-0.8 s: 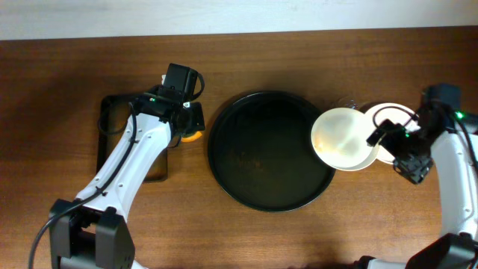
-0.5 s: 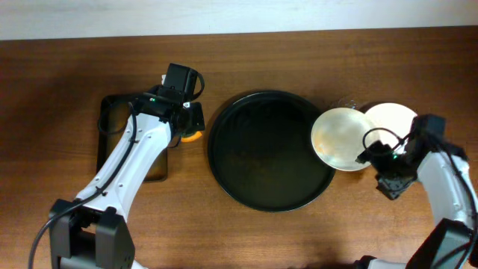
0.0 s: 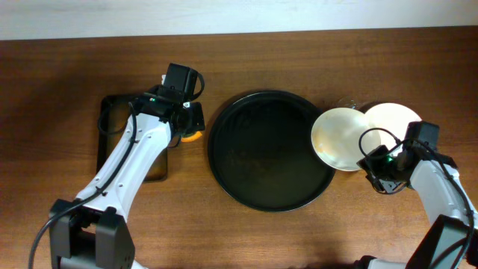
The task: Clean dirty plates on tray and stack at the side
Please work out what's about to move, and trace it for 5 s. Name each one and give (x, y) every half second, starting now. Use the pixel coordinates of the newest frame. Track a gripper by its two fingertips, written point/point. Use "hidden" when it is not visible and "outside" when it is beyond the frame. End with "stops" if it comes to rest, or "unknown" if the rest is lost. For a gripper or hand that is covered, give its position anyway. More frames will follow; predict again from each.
orange and green sponge: (192, 127) (192, 127) (192, 127) (192, 127) (199, 124) (218, 121) (249, 140) (259, 155) (253, 148) (223, 130) (170, 130)
white plate: (345, 139) (335, 146) (328, 125) (326, 111) (358, 117) (398, 130) (394, 132) stops
robot's left gripper: (187, 124)/(187, 124) (187, 124)/(187, 124) (188, 124)/(188, 124) (188, 124)/(188, 124) (194, 122)/(194, 122) (219, 117)/(219, 117) (255, 139)/(255, 139) (257, 157)/(257, 157) (253, 138)/(253, 138) (243, 130)/(243, 130) (143, 116)/(143, 116)
robot's right gripper: (358, 164)/(366, 175) (358, 169)/(358, 169) (357, 134)/(357, 134) (360, 123)/(360, 123) (394, 124)/(394, 124) (423, 148)/(424, 149) (363, 153)/(380, 166) (358, 154)/(375, 166) (358, 155)/(375, 166) (357, 156)/(375, 168) (353, 158)/(372, 168)

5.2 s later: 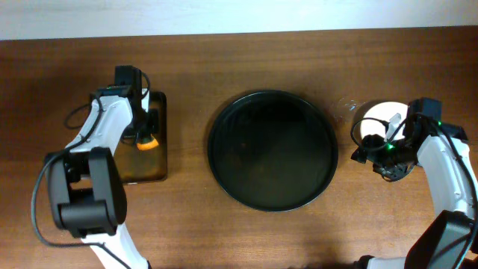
robot's left gripper: (147, 133)/(147, 133) (121, 109)/(155, 104) (125, 157)/(163, 149) (118, 174)/(160, 173) (118, 175)/(161, 173) (119, 175)/(161, 173) (119, 175)/(161, 173) (123, 179)/(165, 181) (129, 169)/(170, 173) stops
robot's right gripper: (353, 157)/(372, 168) (334, 133)/(363, 139) (329, 144)/(366, 146) (348, 166)/(391, 167) (353, 158)/(398, 158) (337, 164)/(377, 162) stops

